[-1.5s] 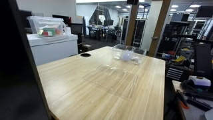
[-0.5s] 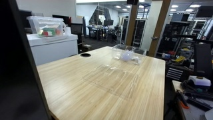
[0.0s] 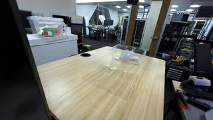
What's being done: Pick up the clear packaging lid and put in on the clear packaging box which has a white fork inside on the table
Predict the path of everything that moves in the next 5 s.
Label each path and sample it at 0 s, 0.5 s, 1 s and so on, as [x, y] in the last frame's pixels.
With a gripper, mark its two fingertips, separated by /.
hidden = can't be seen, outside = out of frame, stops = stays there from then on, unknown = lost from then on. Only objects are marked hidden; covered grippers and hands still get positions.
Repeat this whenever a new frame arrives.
gripper: [134, 5]/[130, 5] [127, 10]/[132, 13] [120, 16]/[133, 20] [115, 28]/[129, 34] [118, 40]/[131, 47] [118, 41]/[131, 48] [113, 40]/[124, 48] [111, 50]/[122, 58] [106, 55]/[118, 62] [102, 62]/[115, 68] [103, 69]/[116, 74]

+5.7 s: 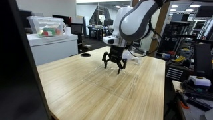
clear plastic lid: [112, 79] [111, 79] [110, 78] [110, 79] [110, 80] [113, 76] [115, 63] [117, 50] [119, 42] [121, 38] [120, 38]
gripper: [106, 68]/[118, 73] [105, 68]/[117, 73] [104, 69]/[116, 74] [104, 72]/[111, 74] [104, 72]/[110, 74] [108, 70]/[114, 71] [110, 55]/[115, 57] [112, 44]/[117, 46] [116, 37]/[121, 39] [119, 33]/[123, 35] [117, 35]/[121, 36]

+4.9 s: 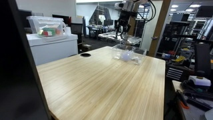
clear plastic lid: [120, 38] [119, 39] [119, 40] [121, 40] [124, 39] [127, 39] [129, 43] [130, 47] [130, 48] [128, 49] [128, 48]
gripper: [117, 34]/[121, 36] [116, 36]/[120, 37] [115, 37]/[119, 38] [115, 37]/[119, 38] [118, 35]/[122, 36] [124, 35]/[128, 37] [126, 39]/[129, 41] [126, 44]/[130, 45] [127, 46]/[130, 47] [123, 46]/[127, 48] [123, 45]/[127, 47]

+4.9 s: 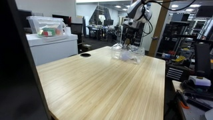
gripper: [123, 46]/[127, 47] [124, 45]/[127, 47] [123, 45]/[128, 47] [123, 45]/[128, 47] [122, 45]/[128, 47] [121, 41]/[129, 45] [118, 32]/[126, 35] [114, 36]/[119, 38] [110, 27]/[114, 27] [115, 24]/[114, 23] [113, 23]/[112, 22]

